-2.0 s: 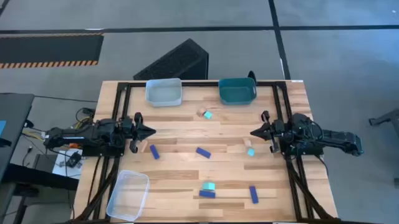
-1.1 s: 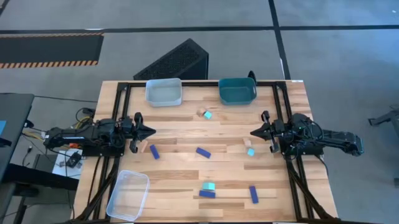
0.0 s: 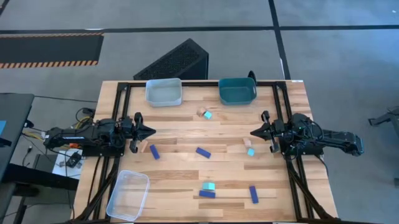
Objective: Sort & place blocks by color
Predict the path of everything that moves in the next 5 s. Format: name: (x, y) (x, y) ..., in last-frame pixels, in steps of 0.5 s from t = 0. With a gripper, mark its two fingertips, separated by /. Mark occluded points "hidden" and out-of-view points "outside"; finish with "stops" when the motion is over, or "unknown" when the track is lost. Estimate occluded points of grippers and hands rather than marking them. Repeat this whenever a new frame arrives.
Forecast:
robot's left gripper: (156, 132)/(156, 132) (156, 124)/(156, 124) (150, 111)/(150, 111) (147, 107)/(147, 107) (147, 107)/(147, 107) (151, 112)/(151, 112) (146, 106)/(148, 109) (158, 102)/(160, 105) (169, 102)/(173, 106) (189, 102)/(194, 108) (203, 103)/(209, 110)
robot's right gripper: (251, 134)/(251, 133) (251, 134)/(251, 133) (251, 133)/(251, 132) (252, 131)/(252, 130) (252, 108)/(252, 108) (242, 88)/(242, 88) (220, 97)/(221, 97) (223, 88)/(226, 85) (228, 104)/(235, 97) (228, 118)/(235, 112) (238, 113)/(246, 108)

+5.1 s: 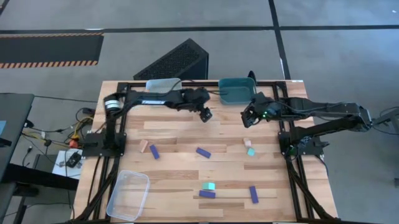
robot's left gripper: (202, 103)/(208, 110) (198, 111)/(203, 118) (199, 110)/(202, 114) (200, 108)/(202, 111) (203, 98)/(205, 102) (175, 91)/(177, 94) (156, 95)/(160, 97) (158, 94)/(163, 97) (175, 91)/(180, 95) (183, 103)/(188, 106) (178, 115)/(183, 119)
robot's right gripper: (240, 114)/(247, 109) (241, 119)/(248, 114) (241, 120)/(248, 114) (240, 111)/(247, 107) (238, 108)/(245, 104) (234, 105)/(242, 102) (219, 113)/(227, 109) (228, 115)/(235, 111) (234, 118)/(240, 113) (233, 117)/(238, 112) (222, 126)/(228, 121)

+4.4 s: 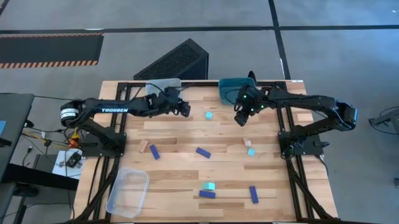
wooden block: (247, 142) (247, 142) (247, 142) (247, 142) (247, 142) hidden hidden hidden hidden (214, 139) (214, 140)
robot's left gripper: (182, 100)/(188, 103) (183, 115)/(188, 119) (175, 127)/(178, 133) (180, 141)/(182, 147) (175, 115)/(179, 121) (178, 120)/(182, 126) (182, 133)/(186, 138) (187, 131)/(191, 137) (191, 133)/(195, 138) (205, 139)/(207, 143) (208, 135)/(210, 138)
robot's right gripper: (234, 118)/(239, 112) (225, 121)/(231, 116) (211, 153)/(217, 148) (234, 159)/(242, 155) (238, 151)/(246, 147) (244, 141)/(253, 138) (242, 143)/(250, 140) (234, 151)/(238, 149) (212, 148)/(214, 143) (209, 140)/(211, 134) (207, 142)/(209, 136)

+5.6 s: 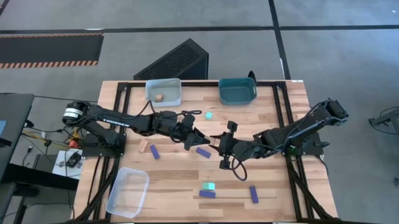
wooden block: (213, 141) (211, 132) (209, 120) hidden hidden (170, 96) stops
robot's left gripper: (210, 140)/(210, 141) (210, 132)/(210, 132) (205, 113)/(205, 113) (180, 96)/(180, 96) (162, 92)/(163, 92) (156, 106)/(161, 107) (144, 135)/(149, 138) (142, 140)/(147, 143) (141, 141)/(147, 144) (141, 143)/(147, 147) (158, 122)/(161, 124)
robot's right gripper: (208, 143)/(209, 136) (205, 137)/(208, 128) (213, 106)/(217, 97) (225, 79)/(231, 73) (220, 78)/(225, 72) (219, 87)/(224, 82) (212, 99)/(217, 93) (212, 102)/(216, 96) (213, 102)/(218, 96) (214, 99)/(218, 94) (220, 89)/(225, 84)

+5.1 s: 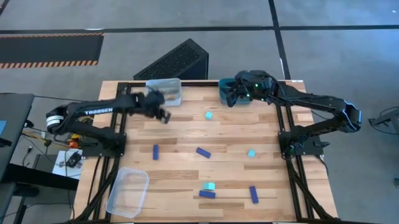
robot's left gripper: (160, 111)/(163, 113) (152, 89)/(158, 89) (158, 88)/(166, 90) (180, 95)/(184, 101) (190, 128)/(191, 137) (184, 142)/(185, 151) (183, 132)/(184, 142) (173, 121)/(173, 131) (167, 117)/(167, 126) (179, 123)/(180, 131) (185, 113)/(188, 121)
robot's right gripper: (220, 88)/(226, 83) (225, 93)/(230, 87) (226, 100)/(231, 95) (227, 128)/(233, 126) (223, 171)/(228, 170) (229, 181)/(236, 178) (244, 193)/(251, 191) (240, 178)/(247, 174) (237, 175)/(243, 170) (240, 169)/(246, 165) (241, 163)/(246, 159)

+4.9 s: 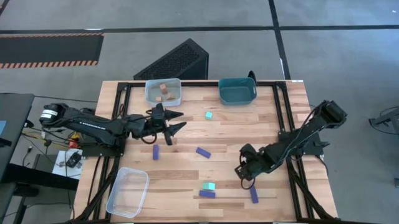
turquoise cube: (208, 115) (208, 115) (208, 115) (208, 115) (208, 115) hidden hidden hidden (207, 129) hidden hidden
robot's left gripper: (184, 114)/(187, 122) (190, 126)/(193, 131) (198, 125)/(201, 129) (199, 105)/(201, 111) (195, 106)/(194, 110) (194, 98)/(194, 103) (184, 81)/(187, 88) (188, 95)/(191, 100) (182, 89)/(186, 95) (178, 80)/(183, 87) (180, 73)/(183, 80)
robot's right gripper: (241, 166)/(246, 162) (232, 151)/(236, 146) (215, 117)/(220, 111) (215, 117)/(220, 111) (204, 118)/(208, 112) (205, 116)/(208, 109) (206, 116)/(209, 110) (204, 121)/(206, 115) (205, 129)/(207, 124) (203, 135)/(205, 130) (203, 132)/(207, 124)

